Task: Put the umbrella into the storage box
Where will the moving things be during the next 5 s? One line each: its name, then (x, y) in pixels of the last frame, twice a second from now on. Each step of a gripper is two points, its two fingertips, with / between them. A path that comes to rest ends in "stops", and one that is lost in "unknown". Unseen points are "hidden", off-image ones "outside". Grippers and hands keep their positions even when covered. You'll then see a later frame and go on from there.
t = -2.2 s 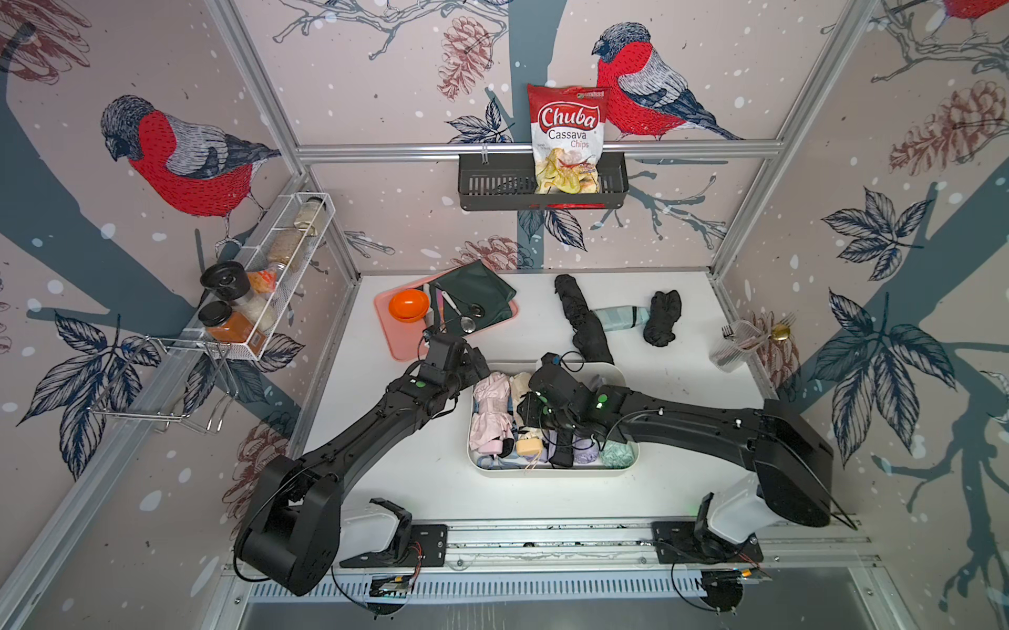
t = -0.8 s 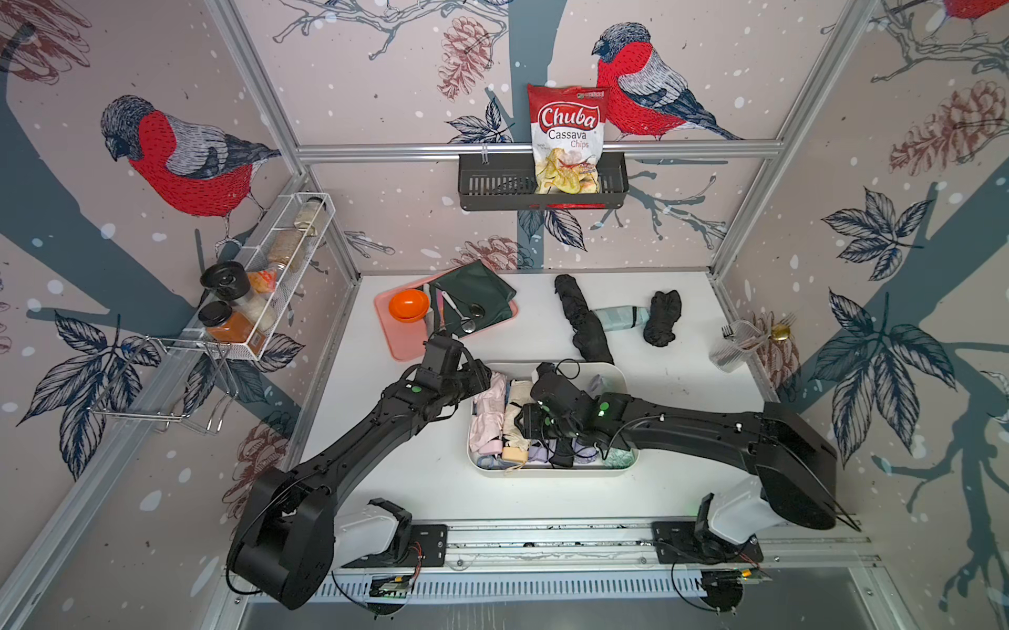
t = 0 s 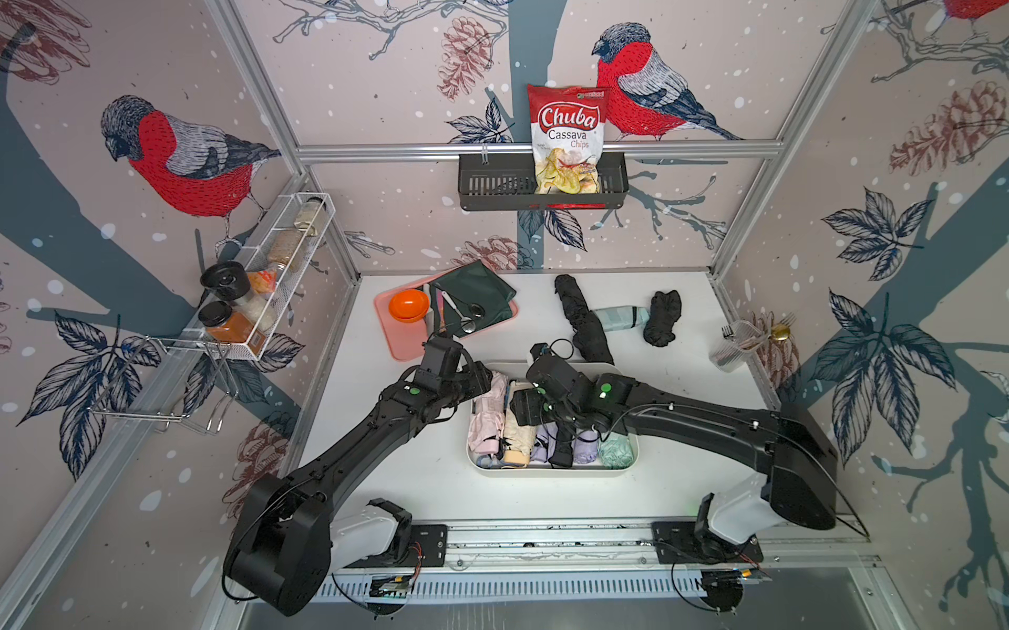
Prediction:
slim black folded umbrella: (572, 299) (572, 299) (572, 299) (572, 299) (571, 299) (565, 297) (559, 296) (553, 295) (551, 356) (561, 390) (560, 401)
robot's left gripper: (470, 383)/(491, 374) (456, 377)/(490, 363) (449, 370)/(483, 356) stops
robot's right gripper: (511, 405)/(542, 399) (577, 322)/(610, 323) (578, 297)/(609, 294) (562, 295)/(591, 289) (557, 294)/(582, 290) (556, 299)/(571, 296) (552, 278)/(564, 275) (546, 291)/(560, 289) (543, 353)/(558, 353) (555, 390)/(570, 393) (554, 385)/(569, 387)

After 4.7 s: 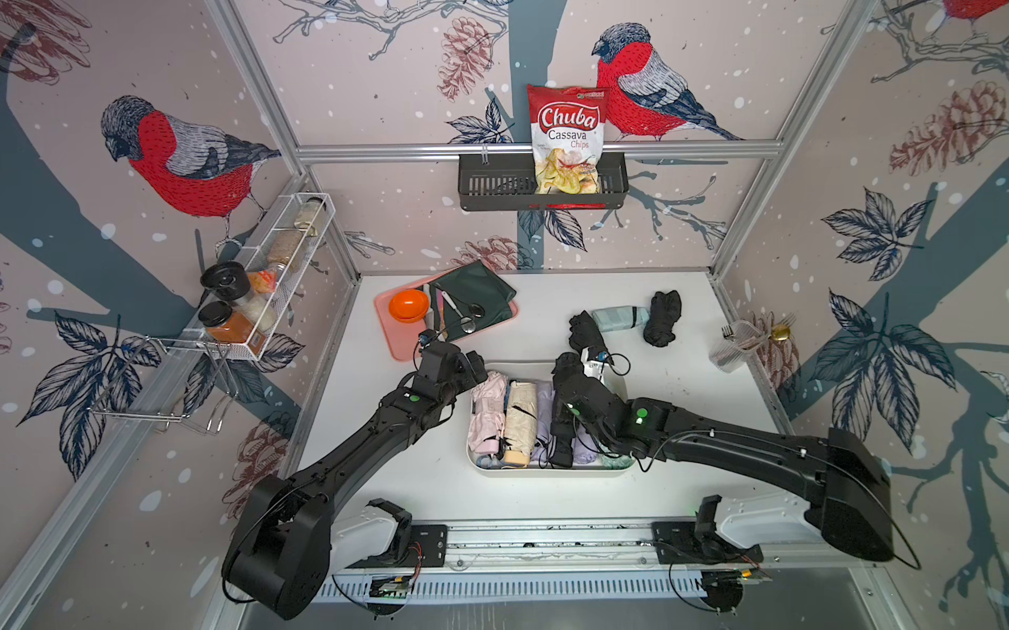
slim black folded umbrella: (566, 395) (556, 405) (548, 414) (547, 422) stops
robot's right gripper: (559, 387)/(574, 389) (549, 391)/(565, 392) (545, 409)/(561, 408) (531, 411)/(566, 410) (551, 399)/(578, 402) (543, 410)/(554, 411) (532, 408)/(550, 408) (548, 360)/(579, 361) (592, 323)/(623, 323) (580, 329)/(608, 325) (571, 333)/(594, 328)

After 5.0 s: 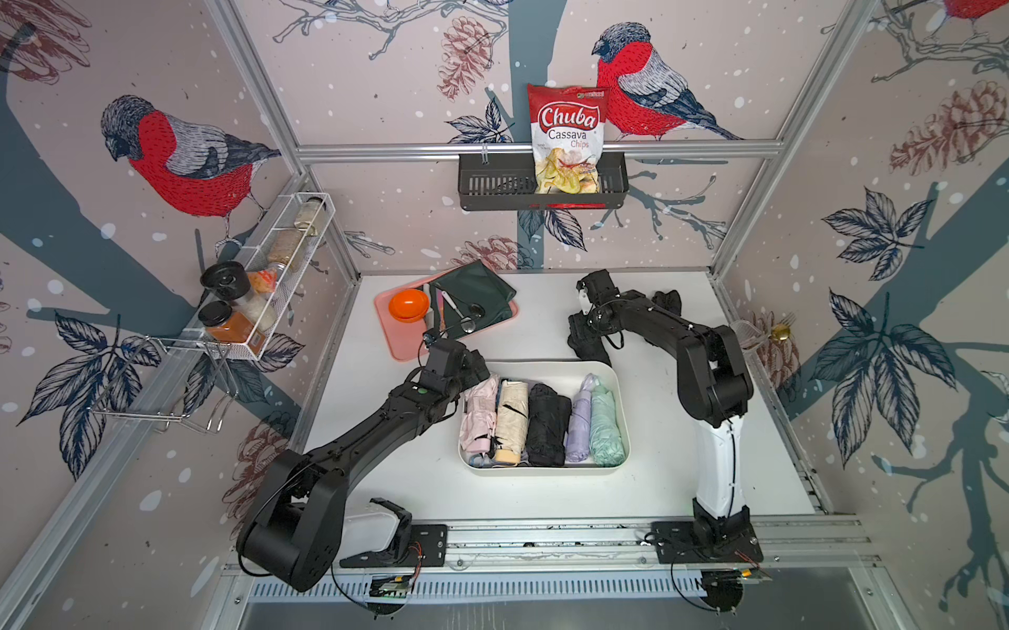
black folded umbrella: (590, 339) (591, 337) (593, 335) (594, 334) (580, 389) (574, 411) (572, 416) (570, 419) stops
robot's right gripper: (571, 333)/(594, 328) (573, 337)/(590, 333) (582, 309)/(591, 307) (586, 321)/(596, 320) (572, 380)/(581, 381) (569, 394)/(578, 397) (565, 397)/(575, 399) (557, 401)/(571, 405) (557, 394)/(585, 400) (567, 397)/(584, 400) (568, 401)/(579, 403)

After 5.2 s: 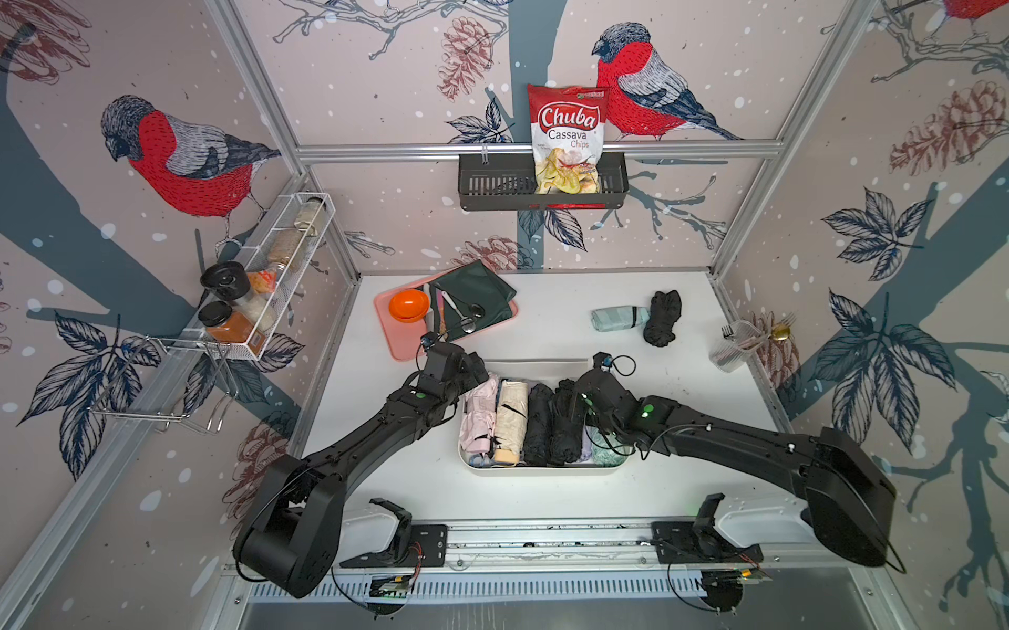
black folded umbrella: (662, 318) (662, 318) (662, 318) (664, 319) (667, 321) (662, 325) (652, 332) (620, 365) (616, 397) (608, 412) (596, 416)
robot's right gripper: (565, 400)/(581, 403) (595, 353)/(633, 365) (660, 309)/(698, 324) (648, 304)/(680, 314) (651, 319)/(675, 326) (663, 328)/(673, 331) (651, 329)/(661, 331) (610, 370)/(620, 372) (601, 408)/(611, 412) (598, 413)/(607, 417) (581, 417)/(602, 425)

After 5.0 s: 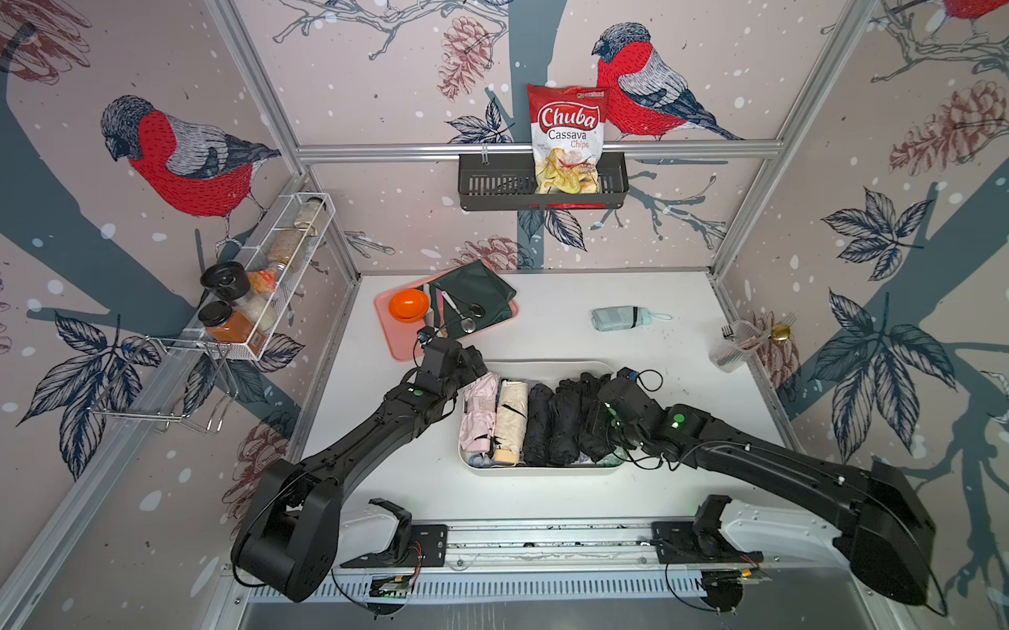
light blue folded umbrella: (620, 318) (620, 318) (620, 318) (620, 318) (620, 318) (620, 318) (620, 318) (623, 321) (625, 328) (623, 340) (623, 342)
robot's left gripper: (447, 371)/(479, 354) (448, 371)/(480, 354) (456, 368)/(487, 353) (471, 362)/(503, 352) (466, 361)/(499, 349) (456, 358)/(490, 345) (447, 365)/(480, 350) stops
robot's right gripper: (581, 417)/(602, 425) (582, 406)/(611, 417) (593, 413)/(608, 417) (585, 421)/(598, 421) (577, 413)/(605, 412) (614, 341)/(651, 347) (609, 294)/(642, 294) (602, 296)/(630, 296) (615, 319)/(642, 323) (618, 351)/(647, 358) (618, 330)/(644, 332)

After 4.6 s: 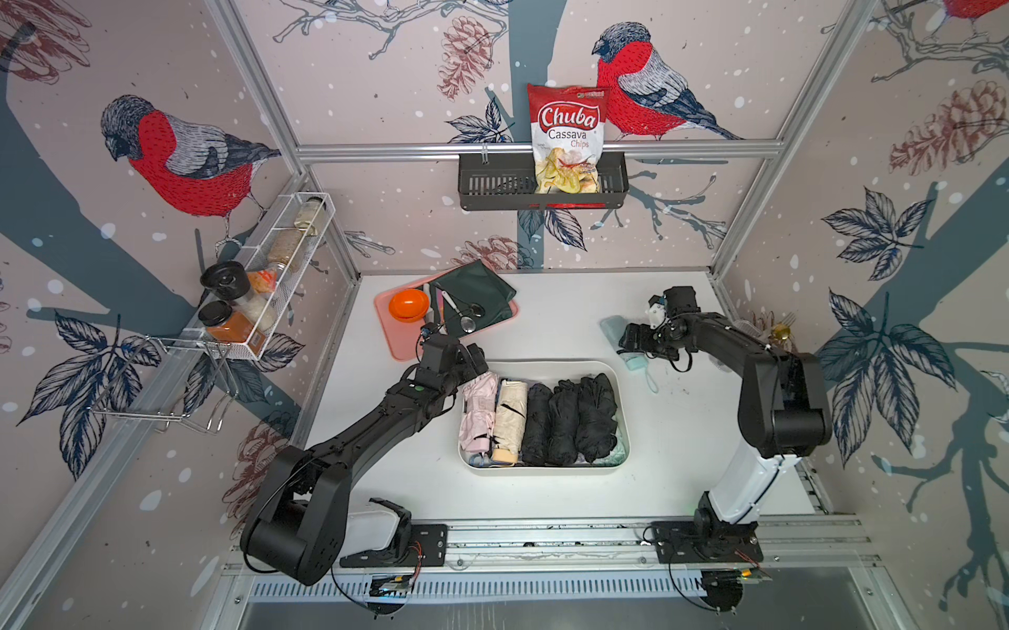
light blue folded umbrella: (623, 342) (623, 342) (621, 342) (619, 342) (616, 342) (605, 325) (586, 332) (569, 345) (562, 356) stops
robot's left gripper: (450, 367)/(481, 352) (449, 362)/(480, 347) (448, 361)/(479, 345) (447, 360)/(479, 345) (447, 360)/(478, 345) (444, 360)/(476, 344) (440, 363)/(472, 346) (438, 363)/(468, 344) (435, 363)/(466, 344) stops
robot's right gripper: (619, 344)/(650, 351) (617, 333)/(642, 334) (609, 343)/(627, 342) (608, 335)/(629, 336) (609, 338)/(620, 339) (601, 325)/(607, 323) (572, 318)/(577, 312) (563, 342)/(566, 335) (557, 360)/(560, 352) (553, 361)/(556, 353) (553, 367)/(557, 357)

